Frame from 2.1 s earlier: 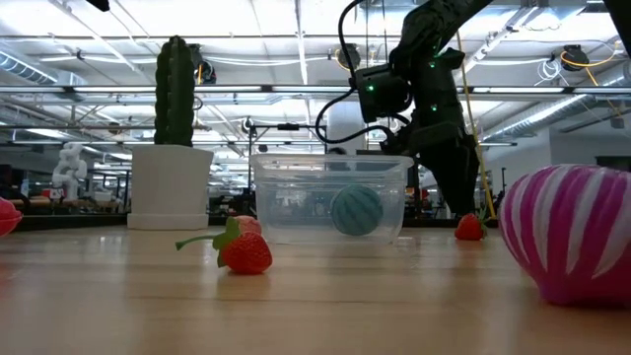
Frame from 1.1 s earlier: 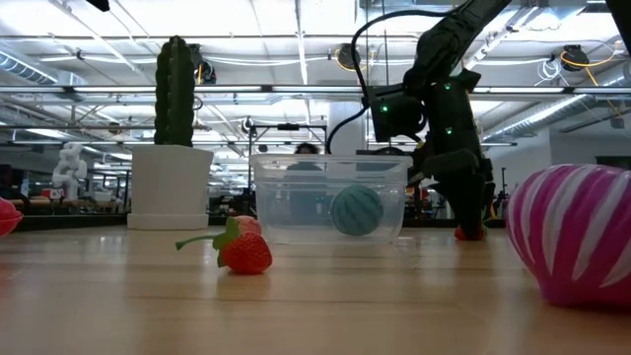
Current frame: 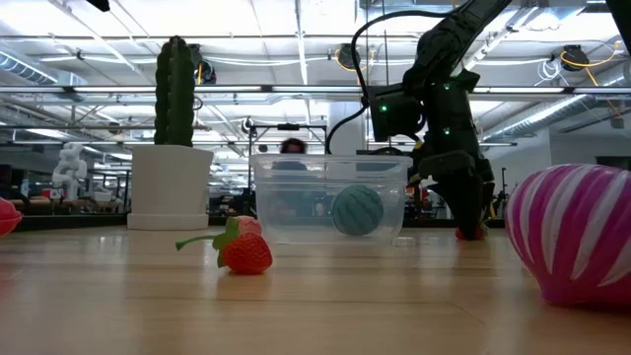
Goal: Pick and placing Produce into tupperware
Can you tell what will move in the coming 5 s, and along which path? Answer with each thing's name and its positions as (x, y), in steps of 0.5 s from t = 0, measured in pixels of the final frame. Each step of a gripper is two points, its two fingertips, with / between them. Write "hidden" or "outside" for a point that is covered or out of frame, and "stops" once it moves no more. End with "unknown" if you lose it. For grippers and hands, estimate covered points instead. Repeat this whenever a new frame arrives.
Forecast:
red toy strawberry: (470, 228) (471, 227) (470, 227) (471, 227) (471, 228) (470, 228) (470, 228) (468, 218) (465, 205) (387, 99) (338, 81)
robot's right gripper: (468, 236)/(477, 233) (469, 231)/(476, 230) (460, 200)/(464, 201) (459, 197)/(468, 202) (475, 211)/(486, 217) (465, 214)/(476, 220) (472, 229)/(482, 232) (475, 230)/(480, 232) (467, 205)/(473, 209) (384, 94)/(390, 109) (338, 70)/(343, 92)

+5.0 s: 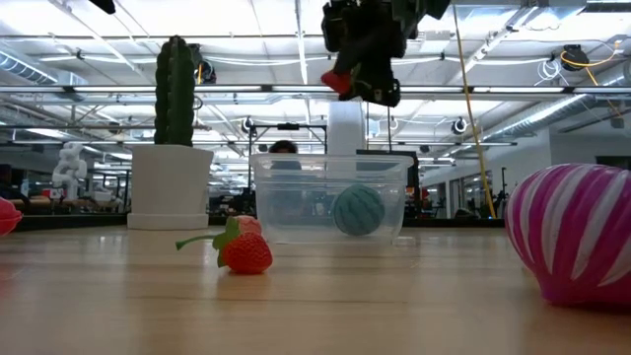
red toy strawberry: (338, 81) (318, 81) (317, 125) (326, 152) (339, 171) (338, 177) (333, 180) (324, 179) (332, 207) (337, 225) (337, 225)
clear plastic container: (330, 198) (330, 198) (330, 198) (330, 198) (332, 198) (340, 198) (349, 198) stops
green toy watermelon: (357, 210) (357, 210) (357, 210) (357, 210) (362, 210) (370, 210) (379, 210) stops
robot's right gripper: (338, 70)/(343, 92) (323, 64)/(324, 82) (326, 124)/(326, 135) (328, 146)/(328, 155) (352, 173)/(351, 180) (358, 183)/(357, 189) (343, 182)/(344, 189) (332, 181)/(333, 188) (330, 180)/(330, 188) (316, 178)/(318, 186) (302, 141)/(304, 152)

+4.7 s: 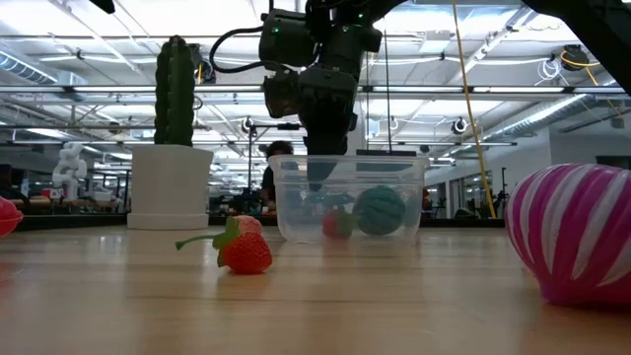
robot's left gripper: (115, 13)/(114, 10) (116, 14)/(116, 10) (143, 14)/(141, 9) outside (219, 23)/(224, 12) (251, 128)/(259, 122) (254, 141)/(263, 136) (208, 155)/(217, 152) (201, 156)/(219, 151) (219, 156)/(264, 135) (242, 163)/(282, 143)
robot's right gripper: (316, 178)/(318, 186) (294, 72)/(296, 90) outside outside outside outside outside stops

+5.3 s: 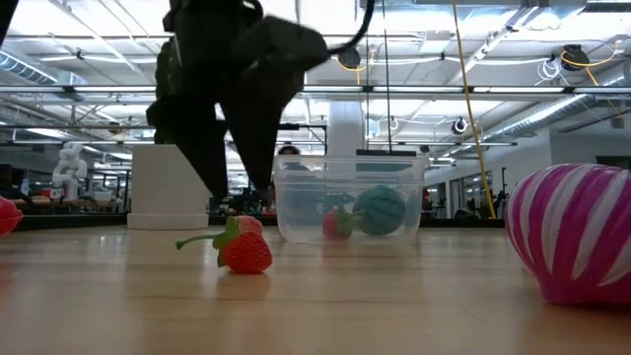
small pale pink toy fruit: (246, 231) (246, 231) (246, 231) (246, 231) (241, 213) (233, 183) (224, 154) (252, 76) (275, 66) (288, 109) (301, 152)
robot's left gripper: (225, 202)/(264, 195) (229, 222)/(268, 223) (240, 236)/(279, 239) (243, 238)/(278, 241) (245, 240)/(265, 242) (225, 243)/(241, 244) (215, 185)/(231, 177) (237, 74)/(251, 56) (304, 43)/(313, 28) (303, 128)/(313, 121) (303, 157)/(314, 153)

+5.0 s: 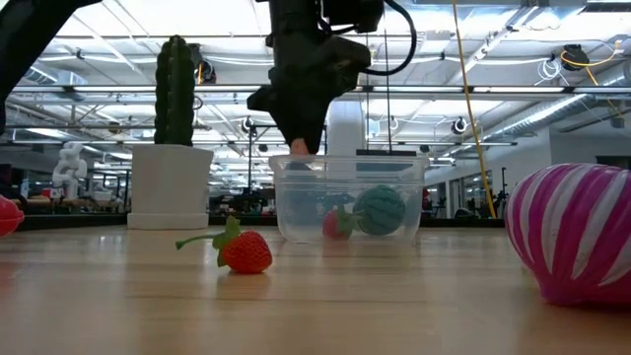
small pale pink toy fruit: (301, 152) (305, 160) (310, 169) (315, 181) (316, 184) (316, 184) (315, 184) (315, 184) (315, 184) (306, 222) (299, 224)
robot's left gripper: (303, 157)/(314, 153) (310, 166)/(322, 163) (311, 188)/(323, 186) (318, 190)/(330, 188) (318, 190)/(330, 188) (317, 190)/(329, 188) (317, 190)/(329, 188) (317, 190)/(329, 188) (317, 189)/(329, 188) (313, 190)/(334, 188) (309, 142)/(333, 135)

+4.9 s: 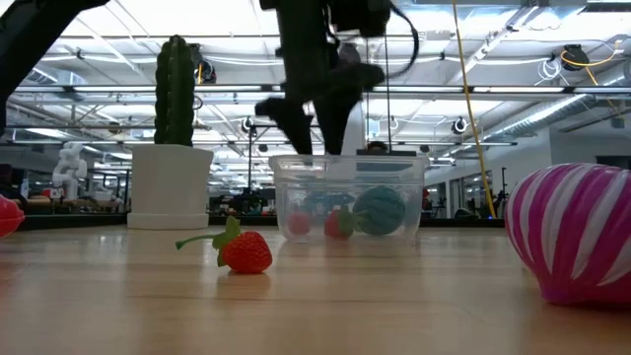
robot's left gripper: (312, 164)/(337, 160) (197, 49)/(222, 38) (27, 32)/(33, 14) outside outside outside outside outside outside outside outside

